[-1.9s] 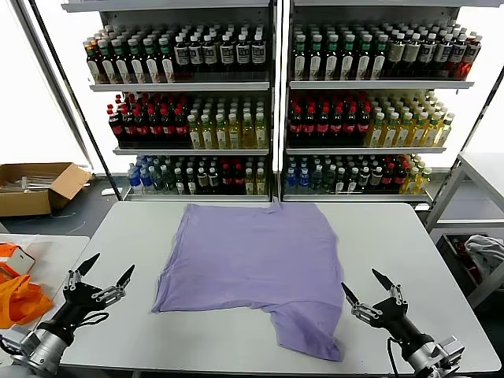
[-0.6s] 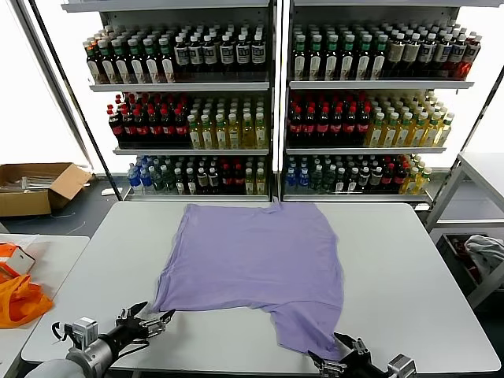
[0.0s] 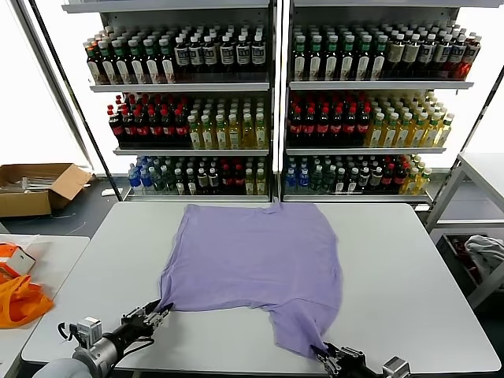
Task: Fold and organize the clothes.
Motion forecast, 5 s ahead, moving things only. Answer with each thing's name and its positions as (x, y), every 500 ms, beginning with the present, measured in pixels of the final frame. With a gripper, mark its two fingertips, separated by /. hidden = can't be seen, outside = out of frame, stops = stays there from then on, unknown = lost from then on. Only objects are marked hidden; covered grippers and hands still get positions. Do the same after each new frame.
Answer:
purple T-shirt: (258, 265) (258, 268) (257, 276) (256, 274) (254, 264) (252, 254) (252, 252) (252, 252) (253, 254) (255, 266) (256, 274)
robot's left gripper: (161, 306)/(170, 308) (163, 310)/(165, 310) (154, 316)/(156, 316) (153, 300)/(155, 301) (158, 269)/(159, 270) (162, 256)/(167, 257) (147, 262)/(168, 266) (151, 276)/(173, 280) (160, 281)/(168, 282) (165, 295)/(166, 296) (155, 321)/(157, 321)
robot's right gripper: (317, 344)/(315, 346) (317, 347)/(316, 348) (319, 352)/(317, 353) (327, 295)/(325, 296) (323, 252)/(321, 253) (320, 229)/(311, 232) (340, 256)/(314, 262) (335, 281)/(316, 285) (328, 289)/(325, 290) (338, 305)/(336, 306) (355, 320)/(347, 322)

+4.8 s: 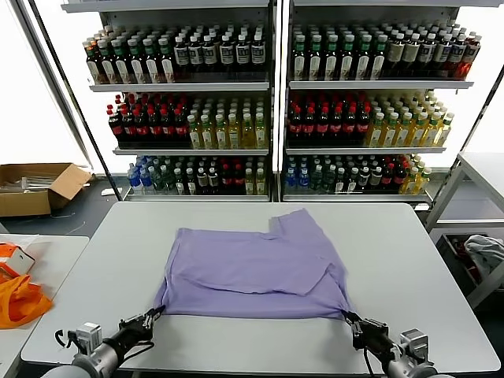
purple T-shirt: (257, 272) (255, 277) (252, 281) (251, 283) (251, 283) (251, 283) (250, 282) (249, 280) (246, 279) (246, 291) (247, 298)
robot's left gripper: (160, 310)/(162, 311) (142, 319)/(154, 320) (128, 280)/(155, 287) (150, 254)/(172, 262) (163, 242)/(183, 248) (168, 240)/(187, 244) (177, 247)/(184, 248) (180, 232)/(181, 232) (175, 232)/(176, 232) (166, 263)/(168, 263) (156, 281)/(167, 284)
robot's right gripper: (349, 317)/(346, 318) (365, 298)/(346, 304) (350, 242)/(324, 251) (317, 211)/(296, 218) (310, 216)/(290, 222) (307, 221)/(288, 227) (295, 224)/(288, 226) (288, 215)/(286, 216) (298, 224)/(296, 224) (328, 268)/(327, 269) (348, 272)/(337, 276)

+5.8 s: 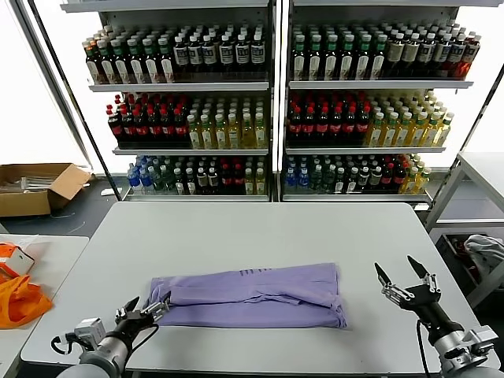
purple T-shirt: (249, 298) (249, 298) (238, 298) (193, 295) (148, 291) (170, 291) (169, 297) (169, 297) (170, 297) stops
robot's left gripper: (139, 300)/(168, 294) (148, 308)/(166, 302) (142, 302)/(144, 301) (50, 272)/(52, 272) (87, 246)/(89, 246) (153, 265)/(155, 265) (187, 289)/(196, 291) (170, 276)/(197, 282) (106, 262)/(136, 263) (109, 278)/(137, 277) (125, 286)/(145, 286)
robot's right gripper: (413, 259)/(380, 265) (409, 261)/(377, 266) (407, 260)/(375, 265) (407, 258)/(375, 264) (409, 258)/(377, 263) (408, 257)/(376, 263) (408, 256)/(376, 262) (402, 255)/(371, 261) (398, 258)/(367, 264) (400, 259)/(369, 265) (403, 260)/(371, 266)

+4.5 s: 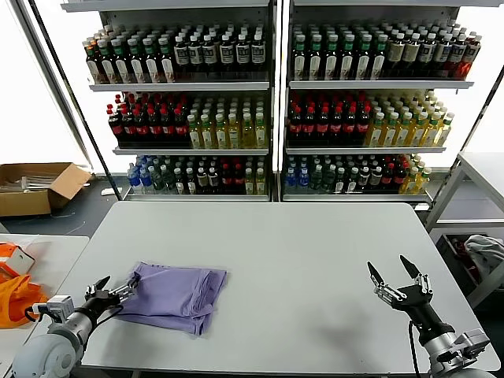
purple T-shirt: (171, 297) (173, 297) (161, 294) (111, 281) (74, 270) (114, 276) (164, 283) (180, 285) (181, 285) (180, 286) (197, 287)
robot's left gripper: (109, 278)/(137, 277) (125, 286)/(145, 286) (131, 284)/(135, 284) (77, 265)/(80, 265) (33, 234)/(37, 234) (122, 248)/(125, 249) (203, 276)/(206, 276) (215, 258)/(235, 258) (158, 231)/(189, 231) (130, 233)/(162, 231) (112, 235)/(146, 230)
robot's right gripper: (400, 259)/(369, 265) (403, 260)/(371, 266) (402, 259)/(371, 265) (404, 259)/(373, 264) (409, 260)/(378, 265) (418, 260)/(385, 265) (403, 266)/(371, 271) (356, 270)/(327, 274) (269, 271)/(243, 277) (231, 283)/(210, 291) (228, 288)/(223, 291)

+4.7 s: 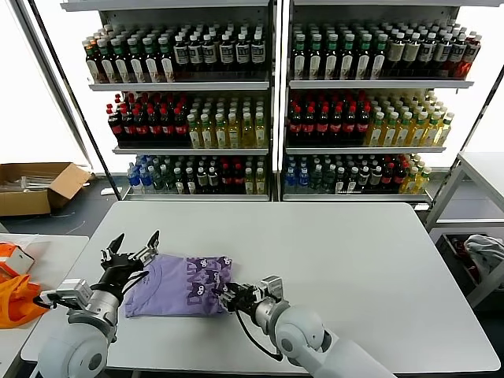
purple T-shirt: (180, 286) (209, 288) (239, 291) (255, 291) (261, 291) stops
robot's left gripper: (124, 235)/(156, 232) (105, 234)/(139, 229) (105, 239)/(138, 232) (116, 242)/(149, 237) (121, 247)/(154, 243) (123, 250)/(156, 246) (125, 251)/(158, 247) (124, 248)/(157, 244) (101, 235)/(135, 234) (92, 233)/(126, 237) (93, 237)/(127, 242)
robot's right gripper: (228, 286)/(213, 292) (234, 289)/(232, 290) (280, 290)/(279, 291) (310, 278)/(299, 283) (300, 279)/(275, 290) (285, 267)/(257, 279) (253, 272)/(226, 285) (252, 264)/(225, 279) (315, 238)/(285, 247) (361, 238)/(329, 245) (372, 239)/(339, 245)

